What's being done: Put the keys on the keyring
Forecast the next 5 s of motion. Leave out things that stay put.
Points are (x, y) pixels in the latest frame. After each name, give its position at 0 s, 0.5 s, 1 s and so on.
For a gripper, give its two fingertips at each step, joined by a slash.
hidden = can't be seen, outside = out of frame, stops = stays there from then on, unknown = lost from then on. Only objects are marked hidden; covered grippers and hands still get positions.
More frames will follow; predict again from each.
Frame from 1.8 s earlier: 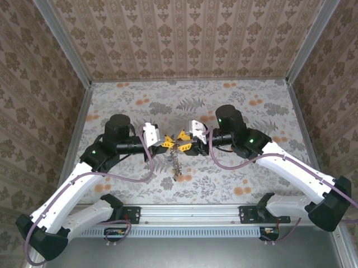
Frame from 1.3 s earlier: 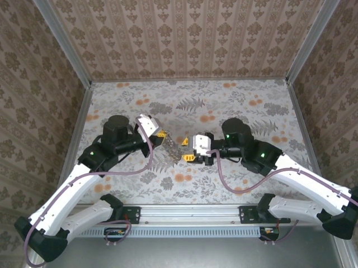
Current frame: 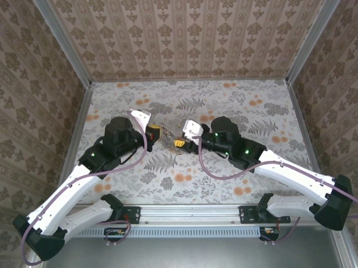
large metal keyring disc with small rings and keys: (169, 140) (168, 141) (170, 142) (169, 145) (170, 149) (170, 152) (169, 152) stops
robot's left gripper: (160, 128)/(160, 128) (161, 128)/(161, 128) (163, 129)/(163, 129) (159, 128)/(167, 132) (158, 140)/(166, 148) (166, 148)/(173, 159) (168, 148)/(169, 149) (167, 145)/(171, 150) (166, 147)/(173, 157) (169, 148)/(171, 151) (168, 149)/(168, 150)
robot's right gripper: (175, 140)/(180, 128) (172, 141)/(175, 134) (173, 138)/(174, 138) (174, 144)/(174, 144) (178, 148)/(178, 148) (178, 147)/(178, 147) (177, 147)/(177, 147) (177, 149)/(177, 149) stops

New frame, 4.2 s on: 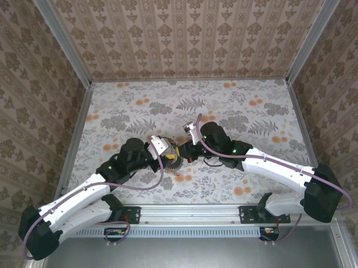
large metal keyring disc with small rings and keys: (168, 154) (168, 154) (168, 155) (167, 157) (168, 163) (168, 169) (169, 166) stops
robot's left gripper: (167, 146)/(174, 155) (169, 149)/(169, 149) (168, 148)/(168, 149) (167, 146)/(167, 146) (170, 144)/(171, 147) (172, 130)/(174, 138) (161, 143)/(164, 151) (173, 155)/(174, 160) (172, 157)/(173, 161) (172, 154)/(174, 159) (174, 157)/(174, 158)
robot's right gripper: (176, 150)/(176, 150) (177, 151)/(177, 151) (177, 152)/(177, 152) (174, 153)/(174, 153) (175, 155)/(175, 155) (176, 163)/(176, 163) (177, 160)/(177, 160) stops

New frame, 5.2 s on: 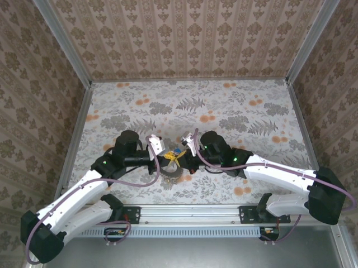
large metal keyring disc with small rings and keys: (170, 166) (189, 167) (179, 170) (170, 172) (161, 174) (153, 176) (150, 175) (159, 179) (163, 176) (166, 180) (168, 167)
robot's left gripper: (174, 157)/(174, 158) (173, 159)/(173, 160) (171, 161)/(171, 162) (157, 156)/(157, 157) (151, 166)/(151, 166) (142, 170)/(142, 171) (148, 170)/(148, 170) (154, 165)/(154, 166) (159, 165)/(159, 166) (159, 164)/(159, 164) (157, 159)/(157, 166)
robot's right gripper: (175, 160)/(175, 160) (176, 161)/(177, 158) (186, 157)/(189, 151) (188, 162)/(191, 154) (175, 163)/(175, 154) (171, 165)/(170, 158) (174, 165)/(172, 158) (164, 169)/(163, 162) (161, 169)/(160, 163) (161, 165)/(161, 164) (164, 159)/(164, 159)

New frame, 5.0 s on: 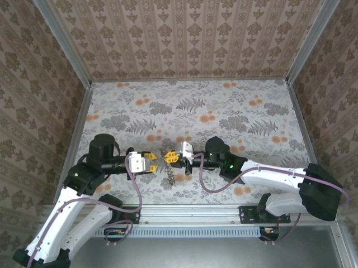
large metal keyring disc with small rings and keys: (168, 167) (163, 175) (162, 177) (163, 174) (158, 169) (159, 174) (167, 175) (172, 170) (175, 170) (178, 173) (179, 173)
robot's left gripper: (157, 159)/(157, 166) (159, 154)/(159, 160) (159, 157)/(160, 160) (160, 158)/(160, 159) (155, 158)/(155, 158) (156, 161)/(156, 161) (160, 159)/(160, 159) (168, 152)/(168, 152) (163, 148)/(164, 158) (169, 156)/(169, 162) (171, 155)/(172, 161)
robot's right gripper: (164, 159)/(164, 159) (163, 157)/(163, 157) (163, 157)/(163, 157) (164, 158)/(164, 158) (167, 162)/(167, 156) (163, 164)/(163, 158) (164, 166)/(164, 159) (170, 154)/(170, 154) (173, 159)/(173, 159) stops

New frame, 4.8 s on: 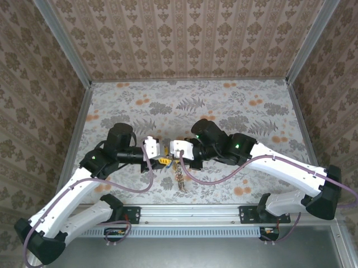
large metal keyring disc with small rings and keys: (179, 173) (178, 173) (178, 172) (178, 170) (180, 169) (182, 166) (184, 165) (182, 167) (181, 170) (181, 170) (183, 169)
robot's left gripper: (170, 155)/(171, 161) (173, 158)/(173, 159) (175, 158)/(175, 158) (177, 154)/(177, 155) (177, 153)/(177, 153) (177, 152)/(177, 152) (176, 151)/(177, 156) (175, 152)/(175, 159) (178, 156)/(178, 161) (179, 158)/(179, 159) (180, 157)/(180, 158)
robot's right gripper: (175, 159)/(175, 159) (175, 158)/(175, 158) (180, 161)/(180, 156) (178, 156)/(178, 151) (180, 154)/(180, 150) (180, 153)/(180, 151) (182, 155)/(182, 155) (183, 158)/(183, 158) (182, 159)/(182, 159) (181, 159)/(182, 158) (183, 158)/(184, 153)

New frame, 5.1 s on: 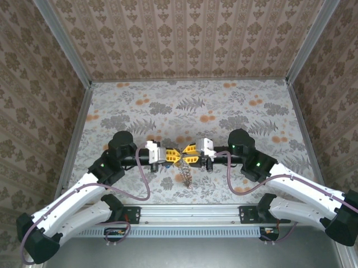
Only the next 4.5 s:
large metal keyring disc with small rings and keys: (184, 169) (183, 169) (185, 170) (188, 171) (192, 173) (208, 163) (209, 160) (209, 160) (210, 161) (211, 163)
robot's left gripper: (180, 157)/(180, 157) (180, 156)/(180, 156) (181, 154)/(181, 154) (174, 154)/(174, 165) (173, 146)/(177, 161) (158, 161)/(168, 162) (168, 160)/(174, 158) (167, 161)/(171, 159) (167, 160)/(169, 159) (167, 158)/(169, 156)
robot's right gripper: (183, 158)/(183, 153) (183, 159)/(183, 155) (182, 154)/(182, 154) (191, 160)/(191, 159) (196, 162)/(196, 162) (213, 147)/(213, 147) (214, 148)/(214, 148) stops

